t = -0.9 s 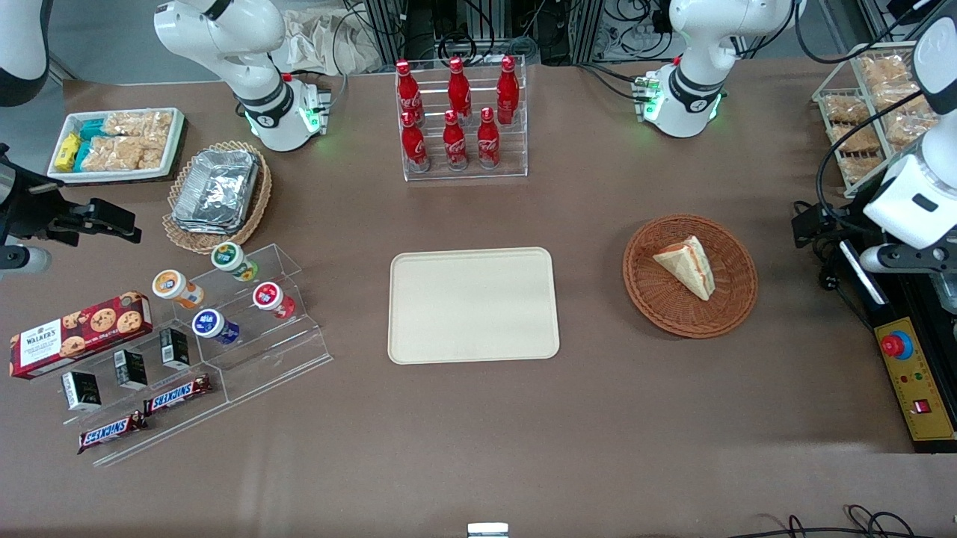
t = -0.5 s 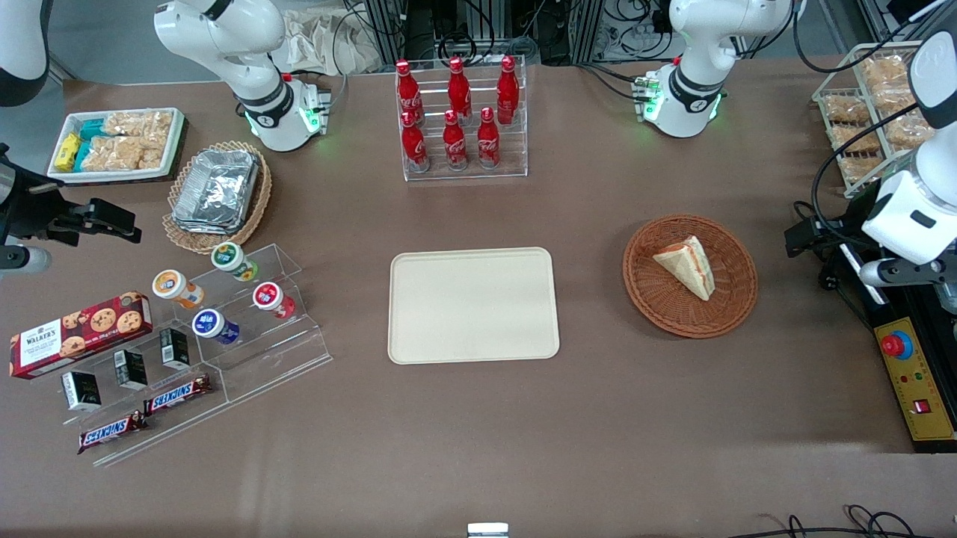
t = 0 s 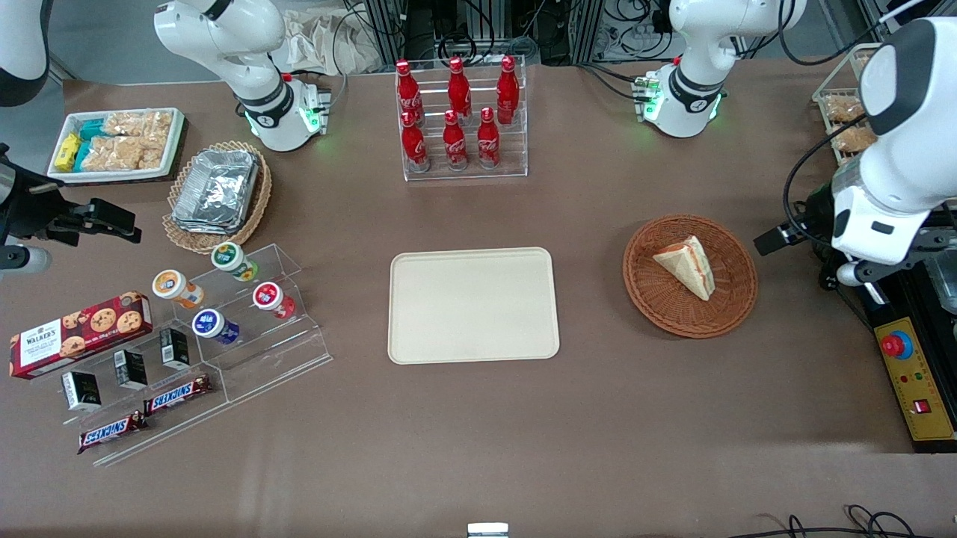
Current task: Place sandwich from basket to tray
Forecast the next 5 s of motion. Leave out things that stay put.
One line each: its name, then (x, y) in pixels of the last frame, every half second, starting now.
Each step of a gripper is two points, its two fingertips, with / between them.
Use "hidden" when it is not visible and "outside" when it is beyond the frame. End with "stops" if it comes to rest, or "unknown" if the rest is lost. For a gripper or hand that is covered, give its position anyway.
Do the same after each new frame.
triangular sandwich: (688, 266) (688, 266) (688, 266) (688, 266) (689, 268) (707, 268) (720, 269) (661, 274) (576, 299) (542, 310) (534, 312)
gripper: (762, 251)/(810, 228) (722, 242)/(755, 212) (700, 260)/(726, 231) (678, 266)/(702, 239) (676, 264)/(690, 248) (686, 265)/(693, 258) (722, 250)/(732, 246) (652, 249)/(663, 247) (566, 272)/(576, 272) (533, 289)/(542, 289) (528, 295)/(542, 295)

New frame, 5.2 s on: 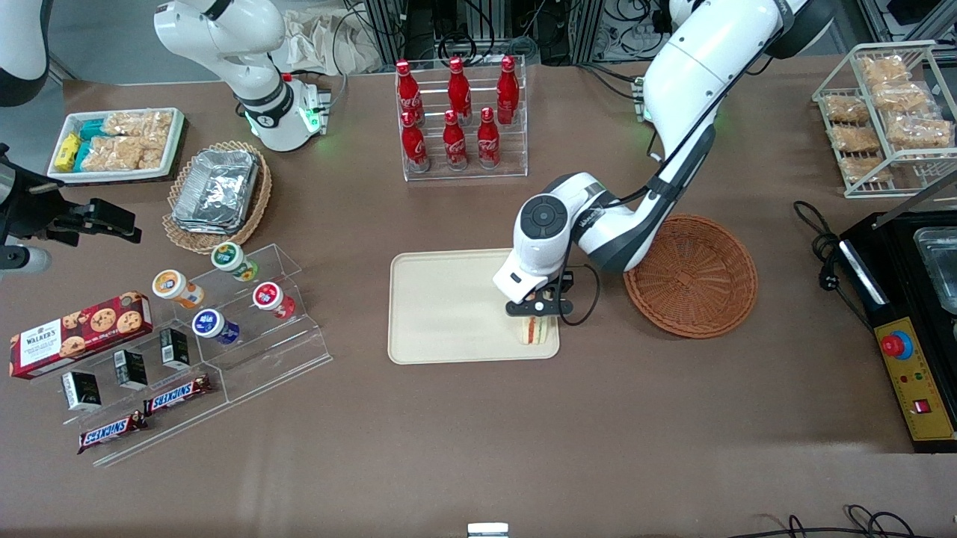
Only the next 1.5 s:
gripper: (523, 296)/(547, 296) (514, 309)/(556, 303) (602, 309)/(651, 291) (754, 267)/(812, 257)

